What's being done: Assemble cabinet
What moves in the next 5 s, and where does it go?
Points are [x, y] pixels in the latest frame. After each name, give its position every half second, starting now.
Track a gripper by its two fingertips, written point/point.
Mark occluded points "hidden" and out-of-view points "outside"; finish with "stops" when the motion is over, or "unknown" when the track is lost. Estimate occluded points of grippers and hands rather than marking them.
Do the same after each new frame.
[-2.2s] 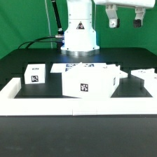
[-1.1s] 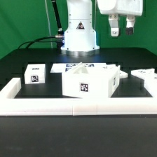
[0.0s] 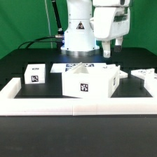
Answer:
white open cabinet body: [91, 82] [91, 82] [91, 82] [91, 82] [91, 82] [91, 82] [91, 81] [95, 82] [101, 83] [117, 85] [123, 86]
gripper: [108, 58]/[116, 53] [107, 62]/[115, 56] [106, 72]/[114, 65] [106, 79]/[114, 71] [108, 77]/[113, 72] [111, 75]/[111, 74] [111, 75]/[111, 74] [111, 76]/[111, 75] [115, 76]/[115, 76] [121, 77]/[121, 77] [124, 78]/[124, 78]

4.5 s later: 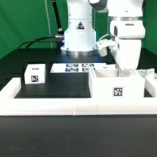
white open cabinet body: [117, 85] [123, 86] [131, 87] stops
gripper: [121, 77]/[121, 77] [124, 78]/[124, 78] [137, 81]/[136, 80] [137, 81]/[136, 80] [136, 74]/[133, 70] [137, 58]/[130, 53] [140, 60]/[128, 55] [156, 63]/[139, 58] [156, 66]/[139, 61] [156, 77]/[140, 69] [155, 76]/[143, 70]

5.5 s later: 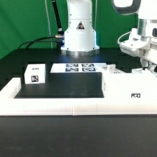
white cabinet door with handle: [147, 74] [144, 70] [139, 67] [130, 65] [130, 64] [130, 65] [130, 65] [127, 66] [126, 66] [127, 65] [128, 65]
gripper: [149, 74]/[147, 73] [147, 73]/[146, 72] [132, 62]/[131, 61] [128, 62]/[127, 61] [128, 61]/[127, 60] [127, 63]/[126, 62] [127, 62]/[127, 61] [124, 63]/[124, 63] [123, 63]/[122, 62] [123, 61]/[123, 60] [124, 62]/[124, 62]

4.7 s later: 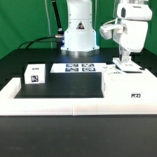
white cabinet door with handle: [127, 64] [128, 65] [129, 66] [130, 66] [132, 67] [133, 68] [135, 70] [137, 73] [138, 73] [139, 75] [140, 77]
gripper: [124, 62]/[123, 61] [125, 63]/[124, 62] [126, 62]/[125, 62] [127, 63]/[126, 63] [130, 65]/[129, 65] [129, 65]/[129, 65] [131, 67]/[131, 66] [134, 71]/[133, 70] [134, 70]/[133, 70] [136, 72]/[135, 72] [138, 75]/[138, 75]

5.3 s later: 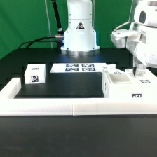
gripper: [138, 76]/[137, 75] [142, 74]/[138, 71] [140, 59]/[132, 54] [138, 57]/[127, 51] [136, 59]/[122, 53] [121, 57]/[105, 53] [122, 59]/[106, 54] [119, 64]/[104, 58] [118, 70]/[104, 63] [114, 70]/[106, 66] [111, 68]/[110, 68]

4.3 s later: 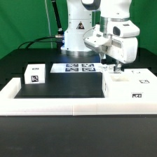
white cabinet door with handle: [112, 71] [111, 70] [109, 68] [109, 65] [108, 61] [107, 60] [110, 60] [112, 59] [111, 61] [110, 63] [110, 65]
gripper: [116, 71]/[104, 65] [111, 69]/[109, 68] [111, 68]/[109, 68] [107, 60]/[106, 59] [108, 57]/[108, 56] [107, 57]/[106, 56] [108, 58]/[108, 57] [111, 56]/[111, 56] [111, 57]/[110, 57] [109, 59]/[109, 59] [110, 61]/[109, 60]

